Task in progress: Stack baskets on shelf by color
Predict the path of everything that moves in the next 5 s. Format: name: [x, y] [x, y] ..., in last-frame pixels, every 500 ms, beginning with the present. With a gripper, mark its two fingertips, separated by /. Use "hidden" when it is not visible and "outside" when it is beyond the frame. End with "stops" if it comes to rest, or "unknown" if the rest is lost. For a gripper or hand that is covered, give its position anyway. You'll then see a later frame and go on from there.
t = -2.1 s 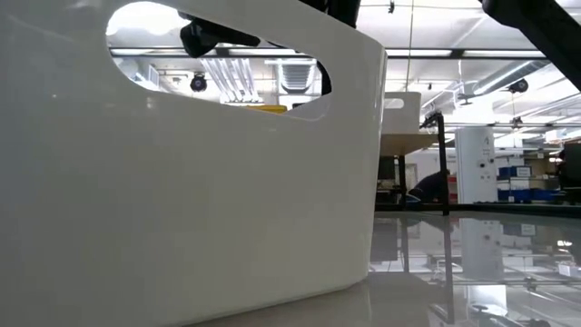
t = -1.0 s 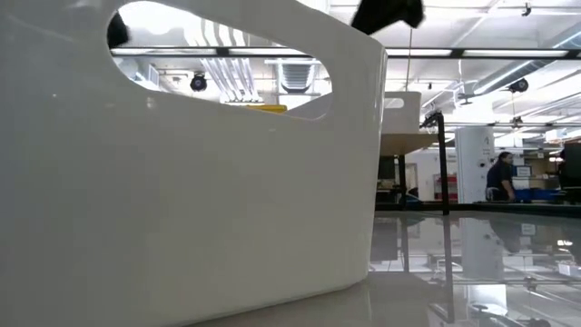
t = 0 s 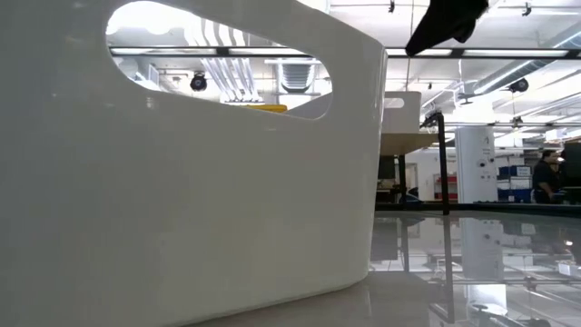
white plastic basket: hidden hidden hidden hidden [432, 154] [437, 175] [440, 184] [428, 156] [398, 85] [367, 14] [373, 12]
robot's left gripper: outside outside outside outside [420, 50]/[420, 50] [418, 142]/[420, 140] [377, 42]/[404, 2] [248, 17]/outside [198, 68]/[216, 49] [209, 15]/outside [219, 6]/outside
robot's right gripper: [412, 42]/[412, 44] [421, 42]/[420, 44] outside outside outside [485, 49]/[483, 52] [494, 78]/[485, 87] [446, 141]/[429, 150] [419, 171]/[419, 171] outside outside

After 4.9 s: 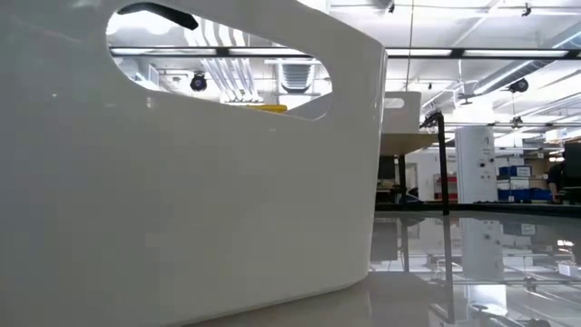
white plastic basket: [372, 0] [376, 62] [381, 84] [383, 95] [384, 104] [384, 104] [386, 104] [387, 104] [387, 104] [386, 104] [383, 97]
robot's left gripper: [219, 3]/outside [224, 3]/outside [225, 3]/outside [225, 3]/outside [225, 2]/outside [226, 2]/outside outside outside stops
robot's right gripper: outside [365, 56]/[365, 56] [373, 76]/[373, 76] [380, 77]/[378, 78] [373, 52]/[372, 54] [361, 53]/[365, 52] [368, 75]/[370, 75] [363, 25]/[364, 28] [360, 51]/[361, 54] [366, 75]/[366, 76] [362, 59]/[362, 59]

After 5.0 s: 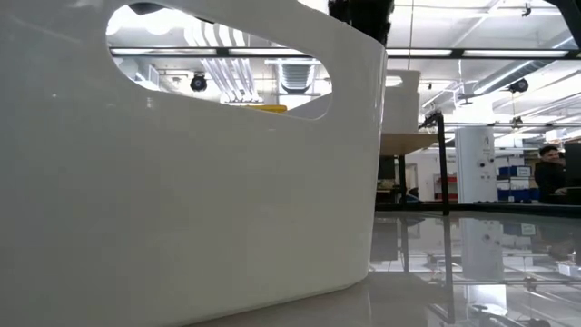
robot's right gripper: [362, 63]/[362, 63] [365, 56]/[365, 56] [365, 69]/[366, 69] [366, 11]/[367, 18] [378, 78]/[379, 79] [356, 70]/[357, 71] outside outside outside outside [441, 143]/[441, 143]

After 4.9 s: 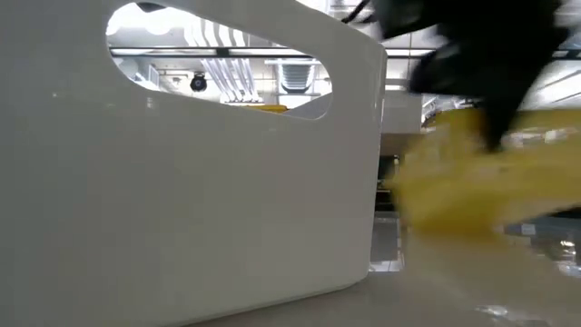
yellow slotted basket: [495, 170] [447, 179] [400, 188] [352, 197] [349, 185] [321, 112] [270, 31] [266, 85] [263, 105] [261, 115] [261, 115]
robot's left gripper: outside outside outside [380, 94]/[405, 66] [359, 160]/[370, 157] [355, 25]/[355, 24] outside [271, 72]/[271, 72] [268, 83]/[268, 83] [275, 65]/[275, 65] [235, 29]/[236, 19]
robot's right gripper: [491, 136]/[491, 136] [321, 122]/[318, 126] [427, 40]/[423, 48] [518, 9]/[514, 18] outside/[529, 9] outside/[536, 1] outside outside outside outside outside/[472, 8]

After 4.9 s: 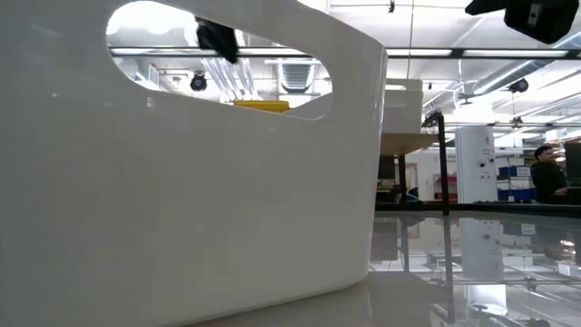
black slotted basket: hidden hidden hidden hidden [95, 64] [206, 36] [290, 55] [313, 82] [313, 95] [315, 102] [316, 112]
robot's left gripper: [247, 42]/[249, 34] outside [39, 76]/[41, 73] [62, 143]/[40, 141] [72, 174]/[70, 175] outside outside [325, 67]/[325, 67] [324, 77]/[324, 77] [328, 73]/[331, 74] [323, 75]/[326, 78]
robot's right gripper: outside/[478, 0] [435, 23]/[435, 30] [443, 25]/[440, 31] [469, 9]/[467, 18] outside/[461, 2] outside outside outside outside stops

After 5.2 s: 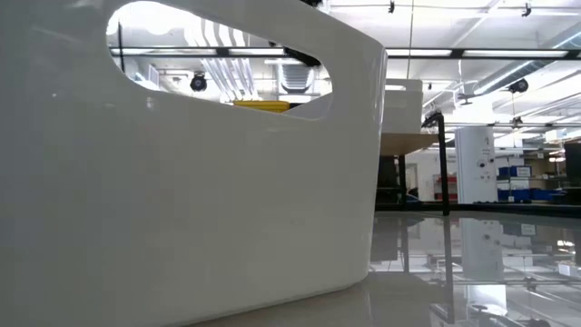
white plastic basket: [177, 159] [177, 159] [177, 159] [177, 159] [251, 98] [326, 37] [372, 14] [376, 48] [382, 73] [385, 81] [388, 82]
robot's left gripper: [320, 49]/[325, 48] outside outside outside outside outside outside outside [231, 0]/outside stops
robot's right gripper: outside outside/[429, 5] outside outside [281, 123]/[248, 141] outside outside [385, 31]/[385, 31] [395, 56]/[395, 56] [395, 65]/[394, 65] [394, 26]/[392, 31]

